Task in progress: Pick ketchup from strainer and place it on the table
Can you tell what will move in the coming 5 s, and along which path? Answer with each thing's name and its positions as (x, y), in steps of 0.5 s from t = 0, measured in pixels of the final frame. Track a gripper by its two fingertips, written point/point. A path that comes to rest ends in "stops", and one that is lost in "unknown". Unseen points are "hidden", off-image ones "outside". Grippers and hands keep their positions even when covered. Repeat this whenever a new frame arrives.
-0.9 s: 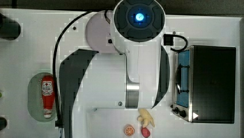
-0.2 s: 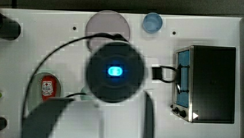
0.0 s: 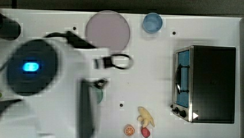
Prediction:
red ketchup bottle: hidden (48, 95) (48, 95) (48, 95) hidden hidden hidden (30, 90) hidden hidden hidden
gripper: (99, 79)/(77, 65) (43, 90)/(20, 87) (36, 89)/(14, 90) (50, 89)/(32, 89) (54, 89)/(37, 88) (54, 88)/(42, 88) (46, 95)/(34, 93) (33, 86)/(18, 83) (60, 69)/(45, 66) (121, 58)/(108, 52) (152, 65)/(142, 58)

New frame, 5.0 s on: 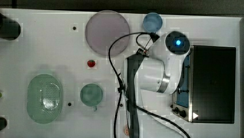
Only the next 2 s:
gripper: (152, 66)/(142, 59) (136, 76)/(126, 70) (132, 82)/(118, 75) (146, 68)/(129, 57) (153, 54)/(133, 35)

